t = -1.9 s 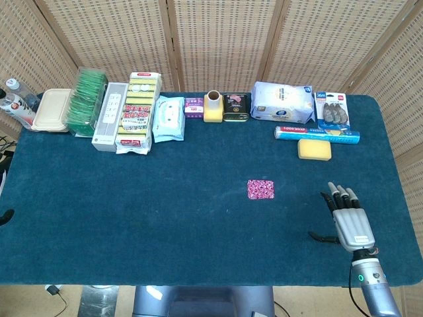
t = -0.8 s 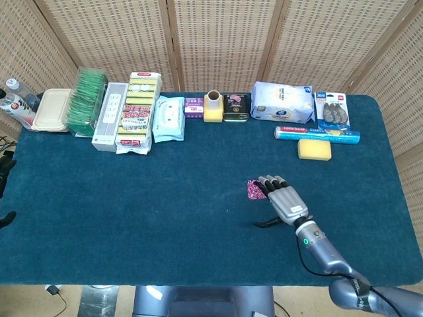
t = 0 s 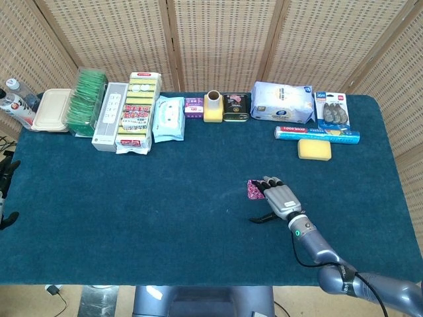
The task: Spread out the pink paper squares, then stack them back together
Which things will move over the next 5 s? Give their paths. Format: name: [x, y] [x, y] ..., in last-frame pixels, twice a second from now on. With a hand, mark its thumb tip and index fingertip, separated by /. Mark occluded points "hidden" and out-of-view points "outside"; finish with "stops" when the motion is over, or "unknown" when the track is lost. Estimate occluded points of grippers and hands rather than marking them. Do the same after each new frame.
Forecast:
pink patterned paper square: [260, 190] [262, 195] [264, 201] [267, 207] [266, 207] [264, 215] [261, 227] stops
pink patterned paper square: [260, 190] [261, 193] [263, 197] [264, 199] [264, 199] [264, 199] [264, 199] [264, 199] [264, 199] [267, 199] [281, 206]
left robot hand: [17, 214]/[19, 162] [19, 215]/[23, 163] [21, 216]/[25, 164] [21, 216]/[25, 164] [20, 216]/[23, 164] [20, 216]/[24, 164] stops
right robot hand: [250, 220]/[252, 182] [257, 229]/[260, 191] [262, 244]/[263, 204] [264, 248]/[263, 208] [264, 241]/[265, 202] [263, 248]/[262, 209] [264, 265]/[260, 223] [258, 247]/[256, 204] [248, 236]/[248, 197] [251, 235]/[251, 197] [262, 242]/[264, 202]

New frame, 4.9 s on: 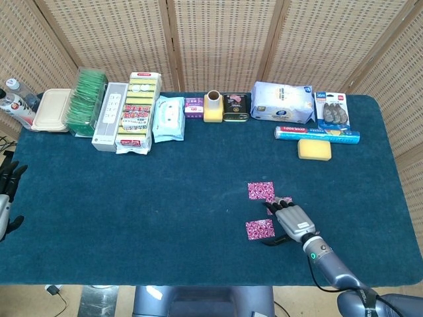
right robot hand: [261, 242]/[264, 203] [265, 242]/[265, 200] [261, 244]/[256, 206] [257, 242]/[249, 207] [256, 225]/[249, 191] [258, 206]/[253, 174] [258, 206]/[251, 176] [258, 203]/[251, 175] [260, 203]/[252, 176] [260, 203]/[253, 177] [260, 203]/[253, 180]

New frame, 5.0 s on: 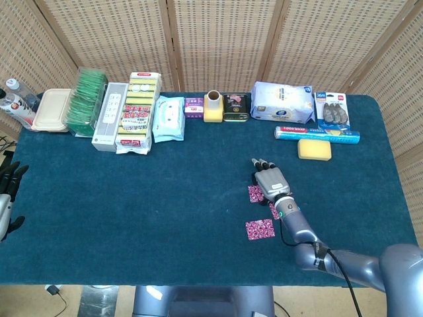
pink patterned paper square: [262, 193] [270, 197] [279, 204] [283, 207] stops
right robot hand: [260, 203]/[253, 180] [271, 208]/[261, 182] [281, 214]/[268, 188] [285, 217]/[271, 192] [287, 217]/[271, 192] [288, 217]/[273, 192] [290, 219]/[273, 193] [281, 233]/[260, 205] [270, 242]/[251, 215] stops

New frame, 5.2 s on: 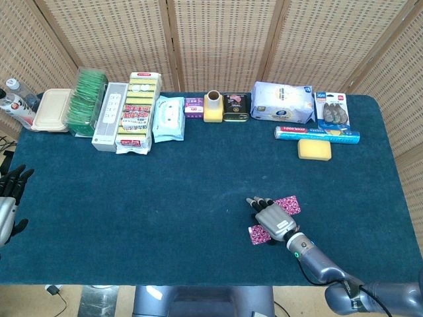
pink patterned paper square: [264, 233] [264, 233] [264, 233] [264, 233] [264, 233] [264, 232] [270, 212] [277, 205] [284, 205] stops
right robot hand: [270, 243]/[252, 217] [272, 244]/[254, 219] [272, 245]/[255, 219] [271, 244]/[254, 219] [270, 244]/[253, 218] [270, 242]/[253, 217] [276, 223]/[262, 197] [281, 214]/[268, 190] [291, 214]/[274, 190] [293, 215]/[277, 190] [294, 216]/[278, 190]

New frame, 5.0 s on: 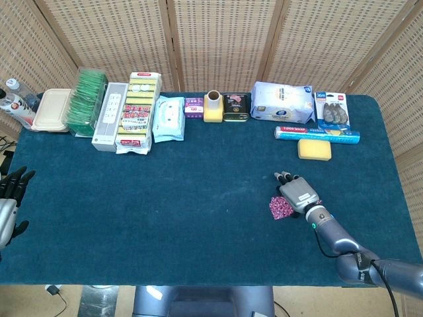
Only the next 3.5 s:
right robot hand: [294, 216]/[278, 190] [289, 216]/[272, 190] [287, 218]/[271, 192] [287, 220]/[271, 194] [289, 217]/[272, 191] [288, 219]/[273, 190] [288, 214]/[282, 174] [310, 225]/[310, 180]

